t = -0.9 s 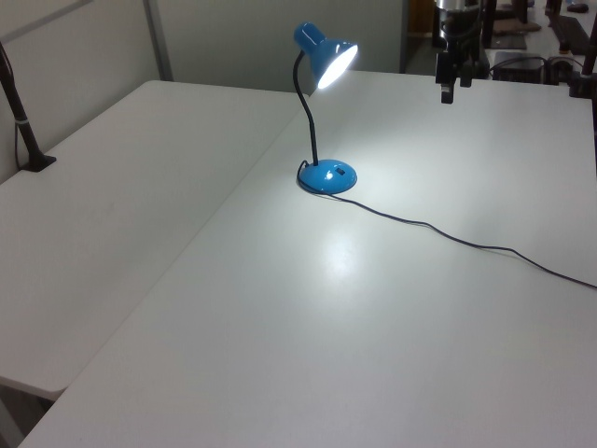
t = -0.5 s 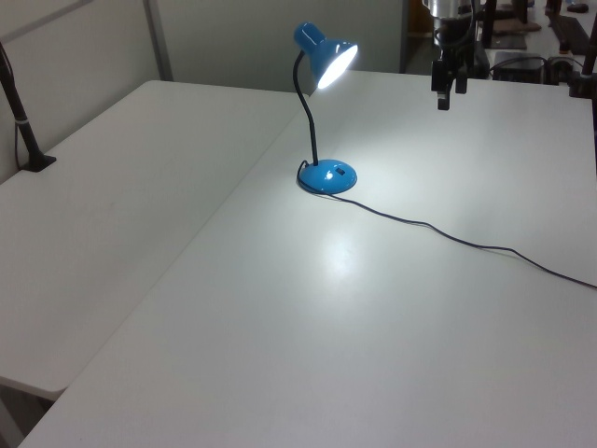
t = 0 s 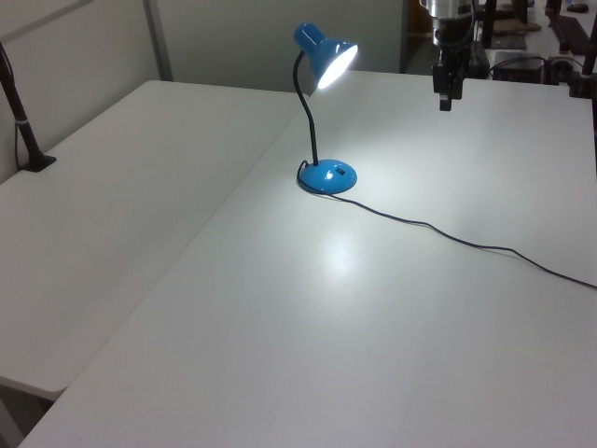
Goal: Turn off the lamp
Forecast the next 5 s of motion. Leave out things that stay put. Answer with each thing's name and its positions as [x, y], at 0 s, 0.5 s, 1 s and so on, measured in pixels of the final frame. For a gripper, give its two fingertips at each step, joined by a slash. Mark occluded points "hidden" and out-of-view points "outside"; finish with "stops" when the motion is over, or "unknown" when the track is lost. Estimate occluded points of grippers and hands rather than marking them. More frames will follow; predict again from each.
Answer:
gripper: [456, 98]/[445, 110] [434, 112]/[434, 112] [406, 134]/[405, 134] [374, 142]/[374, 142] [368, 159]/[367, 159] [357, 170]/[356, 170] [349, 169]/[349, 170] [344, 176]/[344, 177] stops

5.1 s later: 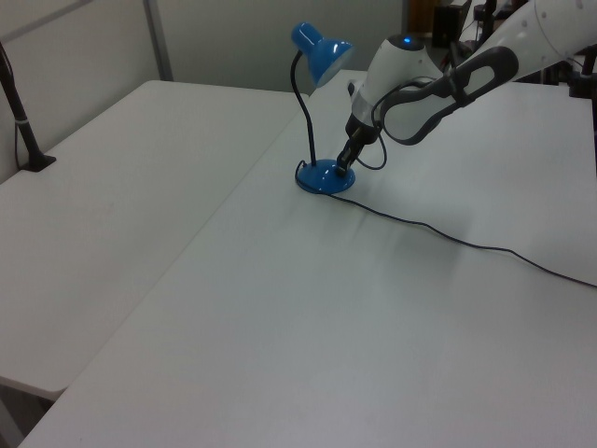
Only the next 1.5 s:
gripper: [341, 175]/[340, 175] [349, 173]/[349, 174] [394, 132]/[394, 133] [456, 86]/[446, 97]

